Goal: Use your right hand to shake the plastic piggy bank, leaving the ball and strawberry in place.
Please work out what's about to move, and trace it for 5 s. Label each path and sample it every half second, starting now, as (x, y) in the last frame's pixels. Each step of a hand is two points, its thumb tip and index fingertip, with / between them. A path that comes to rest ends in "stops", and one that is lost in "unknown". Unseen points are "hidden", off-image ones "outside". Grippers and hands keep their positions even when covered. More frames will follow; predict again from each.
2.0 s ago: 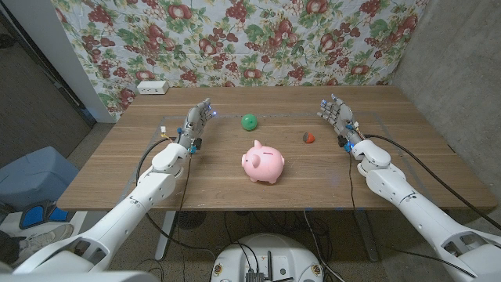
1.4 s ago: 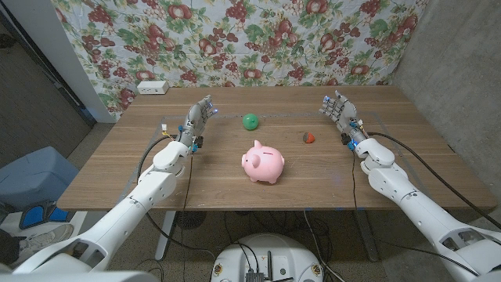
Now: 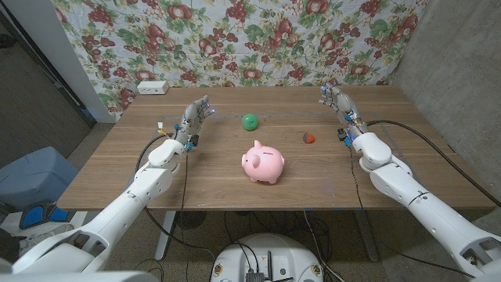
right hand: (327, 83)/(322, 88) (319, 84)/(318, 86) (314, 85)/(315, 87) (310, 86)/(313, 87) (307, 89)/(311, 87) (305, 93)/(311, 88) (300, 98)/(309, 90) (294, 104)/(304, 94) (289, 111)/(299, 98) (284, 116)/(294, 102) (280, 122)/(290, 108)

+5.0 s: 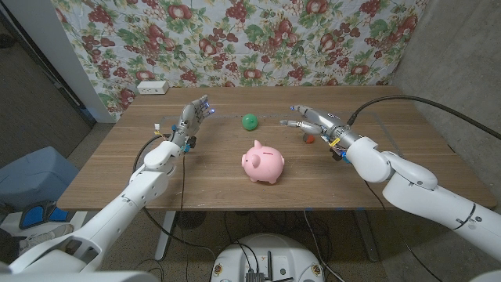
right hand: (280, 122)/(290, 108) (276, 130)/(287, 114) (273, 137)/(285, 118) (270, 144)/(282, 122) (266, 151)/(280, 126) (264, 156)/(279, 130) (262, 161)/(277, 133) (261, 166)/(276, 137) (260, 170)/(271, 140) (259, 172)/(268, 141) (258, 174)/(265, 141)

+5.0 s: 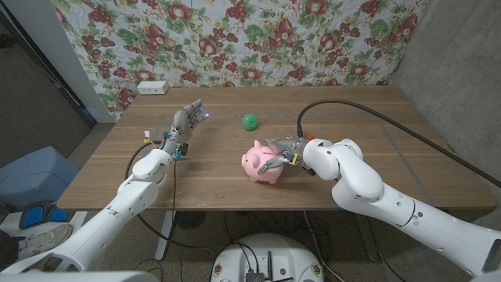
pink plastic piggy bank: (263, 163) (263, 163) (262, 162) (262, 162) (262, 161) (264, 160) (267, 162) (271, 162) (273, 155) (275, 148) (277, 141)
right hand: (258, 174)/(265, 141) (259, 175)/(265, 142) (261, 175)/(263, 142) (258, 174)/(262, 141) (256, 173)/(263, 140) (257, 173)/(266, 139) (260, 174)/(270, 140) (264, 173)/(276, 140) (265, 167)/(279, 134) (266, 159)/(282, 127) (268, 152)/(286, 120)

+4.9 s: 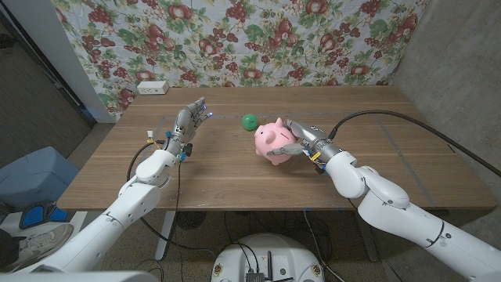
pink plastic piggy bank: (276, 142) (279, 136) (285, 129) (290, 125) (294, 120) (301, 113) (310, 104) (323, 96) (337, 90) (340, 89) (327, 94)
right hand: (267, 154)/(285, 121) (271, 146)/(290, 117) (276, 139)/(298, 112) (280, 134)/(304, 108) (285, 128)/(310, 104) (292, 121)/(319, 100) (301, 112)/(331, 96) (313, 103)/(346, 91) (325, 96)/(364, 89) (327, 95)/(367, 86) (316, 101)/(350, 87)

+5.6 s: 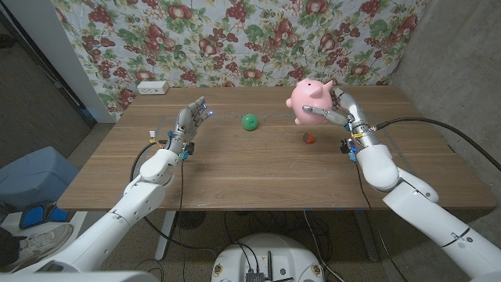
pink plastic piggy bank: (312, 101) (309, 105) (317, 100) (333, 89) (343, 83) (344, 82) (342, 84) (325, 94) (312, 103) (309, 106) (319, 97)
right hand: (303, 108)/(330, 89) (301, 110)/(328, 92) (307, 105)/(338, 87) (320, 96)/(358, 81) (328, 90)/(370, 78) (330, 89)/(373, 78) (328, 90)/(370, 79) (314, 99)/(348, 83) (303, 107)/(332, 89) (301, 110)/(328, 91) (308, 102)/(340, 85)

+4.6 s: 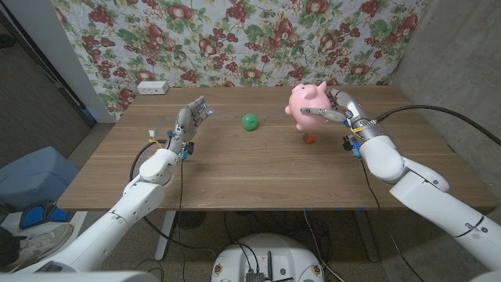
pink plastic piggy bank: (309, 106) (321, 95) (338, 84) (348, 79) (341, 81) (325, 90) (313, 99) (310, 103) (318, 93) (329, 83) (335, 78)
right hand: (301, 110)/(327, 91) (310, 100)/(344, 83) (325, 90)/(366, 76) (333, 84)/(380, 75) (327, 88)/(370, 75) (313, 95)/(349, 77) (303, 103)/(333, 83) (300, 106)/(329, 86) (307, 97)/(341, 79) (316, 88)/(356, 75) (322, 83)/(366, 74)

